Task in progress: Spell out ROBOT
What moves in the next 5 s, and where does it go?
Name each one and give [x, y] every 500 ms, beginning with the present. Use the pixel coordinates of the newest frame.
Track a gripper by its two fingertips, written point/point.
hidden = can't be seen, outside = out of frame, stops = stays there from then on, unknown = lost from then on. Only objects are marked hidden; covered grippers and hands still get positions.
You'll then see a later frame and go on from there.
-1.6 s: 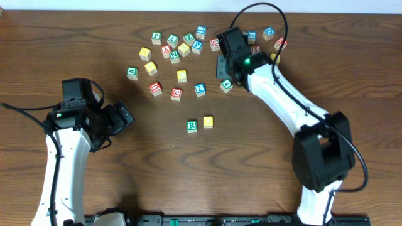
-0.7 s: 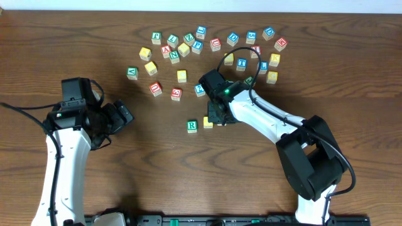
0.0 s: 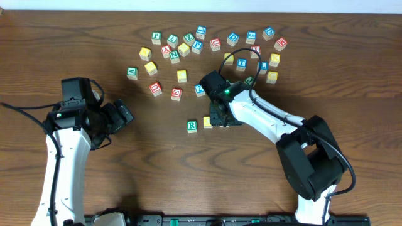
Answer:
robot's right gripper: [219, 118]/[232, 119] [220, 106]/[235, 107] [221, 53]/[238, 55] [221, 41]/[240, 42] [214, 36]/[235, 37] [213, 42]/[231, 43] [219, 51]/[236, 52] [220, 54]/[236, 55] [221, 54]/[236, 55] stops

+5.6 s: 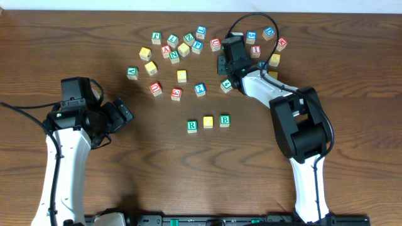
robot's right gripper: [226, 57]/[232, 57] [225, 55]/[232, 55] [231, 41]/[237, 41] [240, 82]/[246, 82] [235, 111]/[243, 110] [238, 121]/[244, 121] [237, 119]/[244, 118] [235, 119]/[246, 119] [236, 117]/[243, 117] stops

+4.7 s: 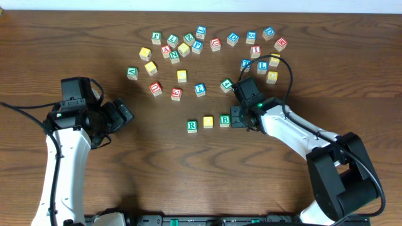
robot's right gripper: [237, 117]/[244, 116] [237, 117]/[243, 116] [237, 119]/[243, 115] [242, 118]/[247, 113] [236, 126]/[242, 117] [236, 128]/[245, 113] [237, 116]/[249, 102] [240, 107]/[263, 113] [240, 117]/[260, 126] [240, 119]/[257, 127] [243, 118]/[249, 120]

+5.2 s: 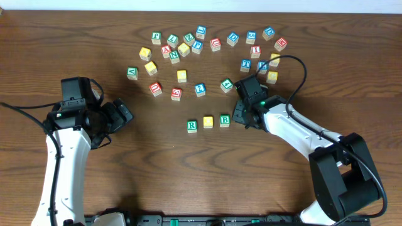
robot's left gripper: [105, 133]/[129, 114] [105, 133]/[129, 114] [105, 133]/[129, 114] [105, 133]/[129, 114] [105, 133]/[129, 114] [105, 133]/[129, 114] [105, 133]/[129, 114] [105, 133]/[129, 114] [105, 133]/[129, 114] [108, 132]/[132, 113] [121, 120]/[143, 105]
robot's right gripper: [241, 114]/[247, 115] [236, 119]/[243, 119] [237, 119]/[244, 119] [234, 119]/[247, 119] [237, 119]/[245, 119] [235, 118]/[247, 119] [235, 110]/[248, 111] [261, 77]/[280, 81] [293, 65]/[321, 77] [279, 65]/[307, 75] [261, 67]/[289, 75]

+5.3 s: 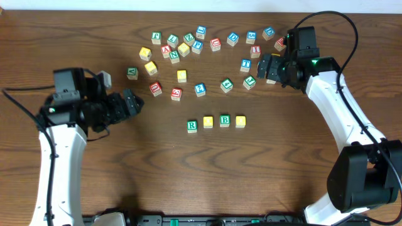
robot's left gripper: [115, 115]/[140, 102] [109, 115]/[136, 103] [108, 112]/[134, 97] [108, 106]/[130, 85] [74, 112]/[86, 83] [72, 119]/[84, 89] stops
robot's right gripper: [260, 67]/[288, 75] [257, 67]/[285, 76] [249, 69]/[277, 77] [250, 77]/[265, 81] [248, 76]/[267, 81] [270, 59]/[289, 67] [311, 47]/[330, 57] [305, 36]/[325, 46] [293, 29]/[313, 38] [260, 39]/[282, 46] [268, 38]/[286, 45]

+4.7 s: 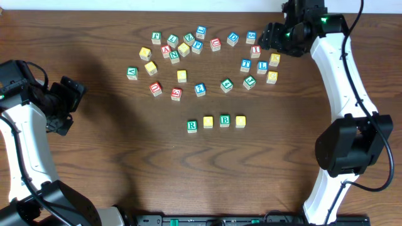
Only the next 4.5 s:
robot's left gripper: [72, 120]/[86, 91] [70, 117]/[85, 90] [76, 127]/[91, 99] [77, 131]/[92, 103] [77, 131]/[92, 103] [78, 132]/[93, 103] [79, 135]/[94, 107] stops
robot's right gripper: [262, 41]/[281, 46] [256, 42]/[274, 49] [228, 55]/[249, 59] [233, 54]/[253, 58] [235, 62]/[254, 66] [235, 59]/[253, 62] [237, 60]/[254, 63] [238, 64]/[253, 66] [244, 60]/[257, 63] [245, 63]/[253, 65]

